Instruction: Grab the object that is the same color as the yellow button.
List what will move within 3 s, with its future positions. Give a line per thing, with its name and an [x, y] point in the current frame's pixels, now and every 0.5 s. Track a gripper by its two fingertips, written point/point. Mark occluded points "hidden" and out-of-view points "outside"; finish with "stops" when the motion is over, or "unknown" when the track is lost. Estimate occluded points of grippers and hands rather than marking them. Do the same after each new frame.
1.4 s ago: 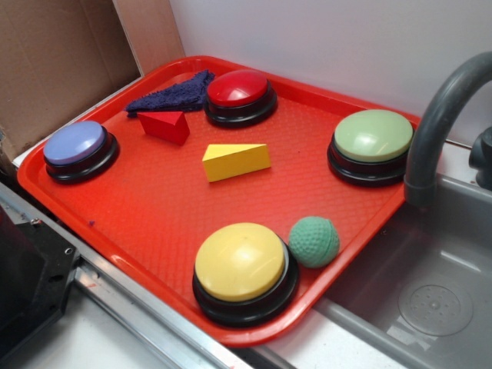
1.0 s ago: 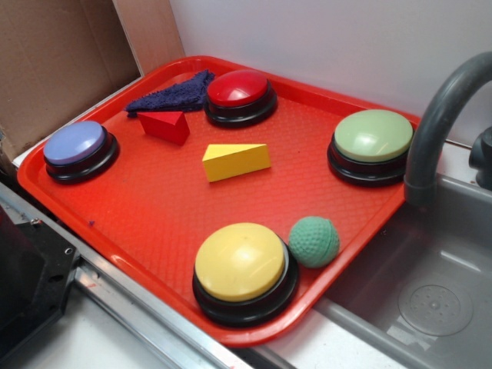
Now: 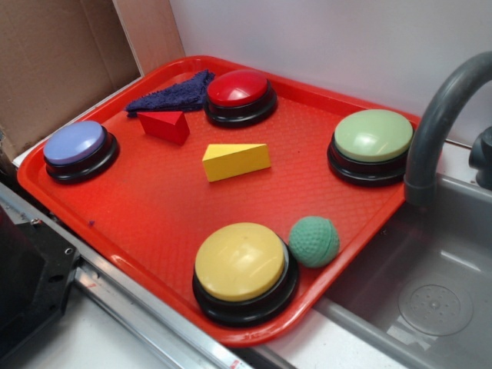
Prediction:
robot's right gripper: outside [203, 46]/[215, 71] [222, 103]/[228, 131] [217, 123]/[223, 153] [223, 145]/[228, 175] [232, 162]/[237, 185] [202, 128]/[211, 142]

